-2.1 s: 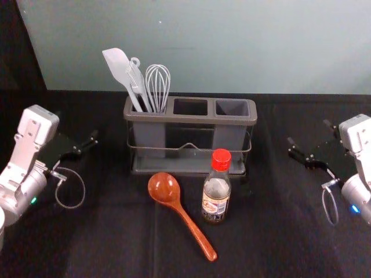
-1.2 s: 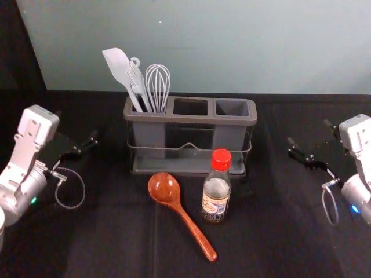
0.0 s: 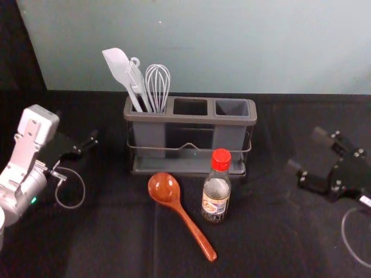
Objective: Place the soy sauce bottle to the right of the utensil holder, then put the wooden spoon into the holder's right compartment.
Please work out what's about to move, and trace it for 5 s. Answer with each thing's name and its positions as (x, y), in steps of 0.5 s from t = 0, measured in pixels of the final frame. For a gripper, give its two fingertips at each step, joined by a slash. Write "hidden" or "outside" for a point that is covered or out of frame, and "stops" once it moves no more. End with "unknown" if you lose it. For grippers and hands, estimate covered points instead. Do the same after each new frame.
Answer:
soy sauce bottle with red cap: (217, 188) (217, 188) (217, 188) (217, 188) (217, 188) (217, 188) (217, 188) (224, 187) (263, 183) (293, 176) (285, 154)
robot's right gripper: (288, 166)/(312, 135) (242, 192)/(261, 160) (215, 175)/(238, 148) (201, 169)/(225, 142) (201, 173)/(225, 146) (201, 175)/(225, 148) (205, 168)/(219, 153) (208, 165)/(217, 154) (246, 167)/(256, 156) (297, 152)/(308, 143) (288, 128)/(299, 121)

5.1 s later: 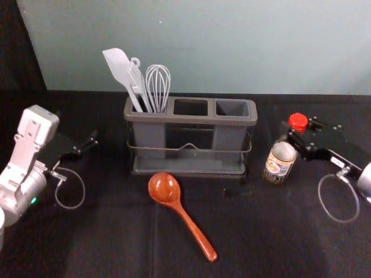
soy sauce bottle with red cap: (283, 150) (276, 138) stops
robot's right gripper: (283, 126)/(294, 119) (274, 116)/(285, 109) (271, 115)/(281, 108) (271, 116)/(282, 110) (268, 118)/(285, 108) (263, 122)/(291, 105) (267, 118)/(296, 101) (274, 105)/(304, 83) (214, 145)/(239, 114) (166, 186)/(192, 159) (159, 204)/(186, 180)

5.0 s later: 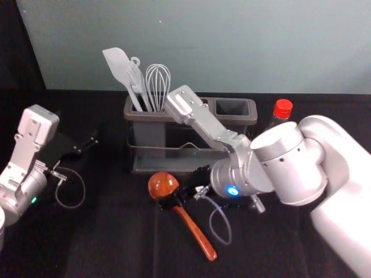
wooden spoon: (180, 211) (180, 211) (180, 211) (180, 211) (180, 211) (180, 211) (180, 211) (180, 211) (179, 210) (177, 205) (175, 183)
robot's right gripper: (159, 204)/(186, 180) (155, 211)/(183, 187) (153, 208)/(181, 186) (151, 207)/(179, 185) (151, 204)/(179, 182) (148, 203)/(176, 181) (148, 203)/(175, 181) (148, 203)/(175, 181) (150, 201)/(173, 183) (147, 195)/(170, 175) (140, 173)/(163, 149)

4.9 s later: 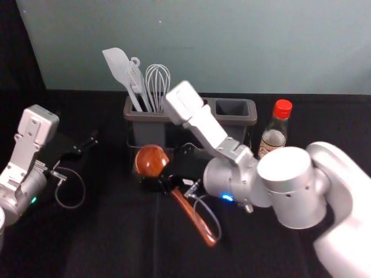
wooden spoon: (172, 189) (185, 159) (211, 126) (220, 95) (228, 65) (230, 45) (222, 46) (217, 56) (218, 74) (221, 88) (223, 98)
robot's right gripper: (139, 179)/(162, 155) (152, 144)/(179, 119) (181, 107)/(211, 82) (211, 61)/(238, 36) (216, 30)/(242, 6) (204, 29)/(230, 6) (196, 28)/(221, 6) (191, 41)/(215, 19) (193, 60)/(216, 38) (199, 74)/(222, 53) (203, 84)/(225, 63)

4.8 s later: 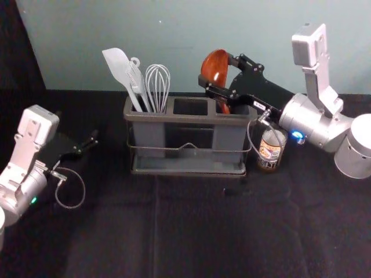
wooden spoon: (221, 95) (224, 103) (225, 104) (224, 107) stops
robot's right gripper: (200, 81)/(223, 59) (206, 88)/(229, 66) (208, 89)/(230, 68) (206, 92)/(233, 66) (206, 92)/(233, 66) (213, 79)/(242, 53) (249, 67)/(286, 43) (323, 81)/(370, 65) (349, 116)/outside (325, 138)/(364, 131) (322, 140)/(361, 132)

